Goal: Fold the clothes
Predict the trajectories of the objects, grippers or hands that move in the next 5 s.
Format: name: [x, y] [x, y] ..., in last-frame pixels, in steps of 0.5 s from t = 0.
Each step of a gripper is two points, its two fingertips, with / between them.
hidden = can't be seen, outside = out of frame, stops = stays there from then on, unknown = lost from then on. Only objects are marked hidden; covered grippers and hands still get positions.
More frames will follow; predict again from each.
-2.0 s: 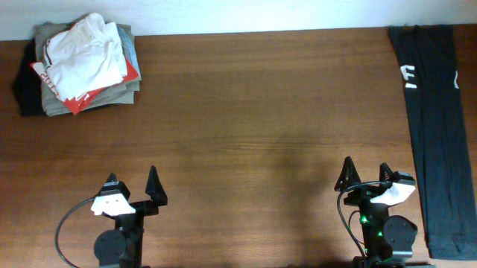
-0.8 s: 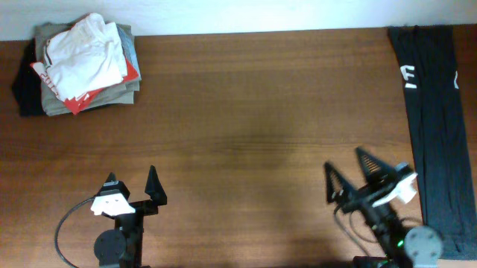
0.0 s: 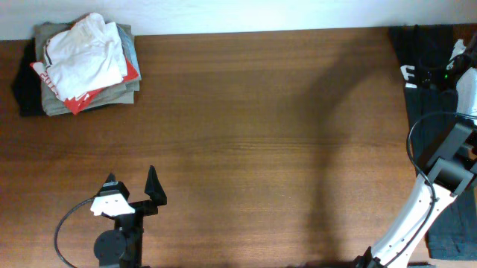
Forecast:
dark T-shirt with white lettering: [440, 138] [440, 138] [382, 115] [242, 109] [242, 109] [242, 109] [242, 109] [242, 109] [256, 114] [312, 136] [316, 144]
robot's left gripper: [114, 175]/[152, 168] [114, 175]/[152, 168] [114, 174]/[152, 168] [114, 174]/[152, 168] [114, 174]/[152, 168] [114, 175]/[152, 168] [114, 174]/[152, 168] [114, 175]/[152, 168] [114, 175]/[152, 168] [132, 162]/[170, 170] [231, 98]/[258, 119]
robot's right gripper: [429, 81]/[460, 87] [426, 89]/[437, 92] [336, 46]/[337, 46] [236, 76]/[256, 70] [324, 116]/[345, 121] [312, 125]/[330, 127] [318, 126]/[332, 128] [314, 126]/[329, 127] [330, 102]/[331, 102] [396, 115]/[396, 115] [378, 109]/[378, 109]

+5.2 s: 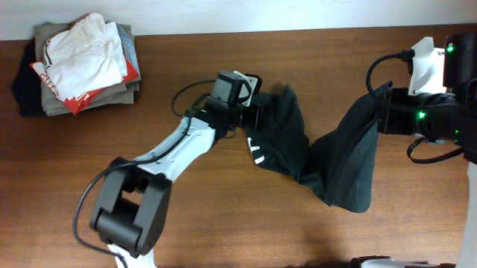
dark T-shirt with white lettering: [317, 147] [317, 147] [317, 147] [256, 155] [236, 144] [257, 122] [253, 124] [253, 124] [253, 124] [254, 125] [256, 127]
robot's left gripper: [245, 107]/[274, 116] [252, 118]/[277, 115] [263, 113]/[263, 113] [142, 68]/[142, 68] outside [121, 37]/[156, 27] [89, 152]/[137, 131] [162, 230]/[192, 209] [180, 214]/[180, 214] [179, 214]/[179, 214] [171, 212]/[171, 212]
robot's right gripper: [379, 107]/[379, 107] [382, 107]/[382, 107] [382, 107]/[382, 107] [383, 83]/[384, 83] [451, 58]/[451, 59] [354, 17]/[393, 26] [398, 63]/[447, 83] [404, 84]/[449, 105] [387, 104]/[426, 122] [358, 160]/[372, 170] [359, 158]/[379, 171]

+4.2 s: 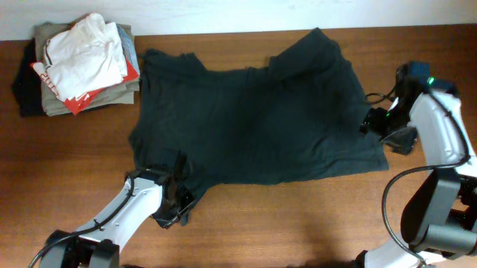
dark T-shirt with white lettering: [253, 124] [255, 126] [256, 128] [262, 131] [268, 119] [265, 116] [265, 116] [265, 116] [264, 116] [261, 113] [259, 113]
robot's left gripper: [179, 214]/[179, 214] [179, 214]/[179, 214] [171, 213]/[171, 213] [150, 200]/[150, 200] [158, 123]/[158, 123] [136, 119]/[163, 102] [159, 72]/[185, 60] [158, 65]/[169, 58] [158, 70]/[158, 70] [158, 71]/[158, 71] [149, 83]/[149, 83]
robot's right gripper: [364, 136]/[391, 150] [364, 164]/[365, 164] [366, 162]/[374, 167] [393, 164]/[393, 164] [375, 117]/[375, 117] [354, 97]/[385, 109] [336, 73]/[366, 81] [335, 76]/[366, 84] [314, 61]/[342, 64] [335, 61]/[339, 61] [368, 60]/[369, 60]

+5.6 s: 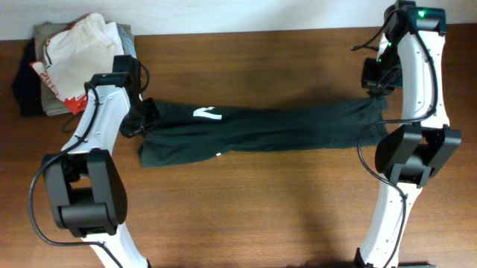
dark T-shirt with white lettering: [258, 132] [258, 132] [256, 131] [241, 132] [238, 132] [244, 131] [231, 132] stops
robot's left gripper: [148, 128]/[148, 128] [154, 123]/[155, 122] [160, 139]/[160, 139] [112, 135]/[141, 118] [113, 133]/[142, 116] [113, 134]/[143, 118] [113, 135]/[143, 118] [136, 132]/[161, 117] [139, 135]/[163, 119] stops
robot's right gripper: [373, 95]/[373, 95] [359, 103]/[373, 106] [353, 126]/[358, 127] [357, 103]/[385, 115] [334, 131]/[335, 132] [328, 118]/[328, 118] [290, 122]/[316, 121] [337, 107]/[368, 114] [267, 122]/[293, 116] [264, 134]/[281, 130] [267, 119]/[267, 119]

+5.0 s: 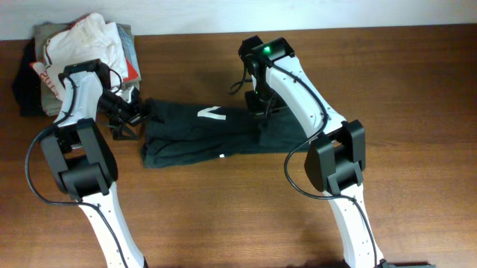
dark T-shirt with white lettering: [230, 132] [223, 132] [223, 132] [188, 127] [227, 132] [243, 132] [243, 132] [244, 132] [236, 131] stops
robot's left gripper: [139, 135]/[163, 119] [139, 135]/[163, 119] [153, 134]/[173, 121] [131, 123]/[131, 123] [217, 100]/[217, 100] [262, 123]/[281, 125] [215, 127]/[238, 126] [215, 143]/[236, 141] [217, 124]/[217, 124] [173, 140]/[198, 134] [224, 149]/[247, 155]
robot's right gripper: [267, 119]/[267, 119] [228, 132]/[256, 125] [330, 87]/[363, 97] [336, 88]/[370, 97] stops

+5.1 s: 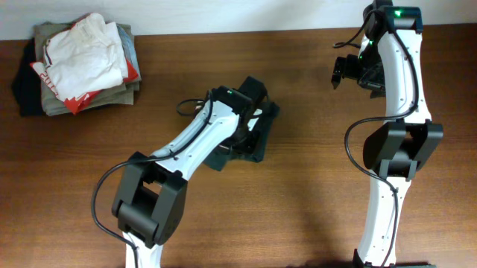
dark T-shirt with white lettering: [235, 132] [236, 135] [228, 141] [224, 143] [224, 143] [175, 96] [125, 50] [101, 31] [94, 33] [91, 43] [89, 45]
robot's left gripper: [237, 151]/[241, 152] [253, 169]/[256, 170] [213, 134]/[218, 134] [193, 138]/[208, 137] [182, 126]/[205, 118] [201, 110]/[202, 109] [106, 19]/[106, 19] outside [51, 41]/[52, 41] [52, 54]/[52, 54] [39, 38]/[39, 38]

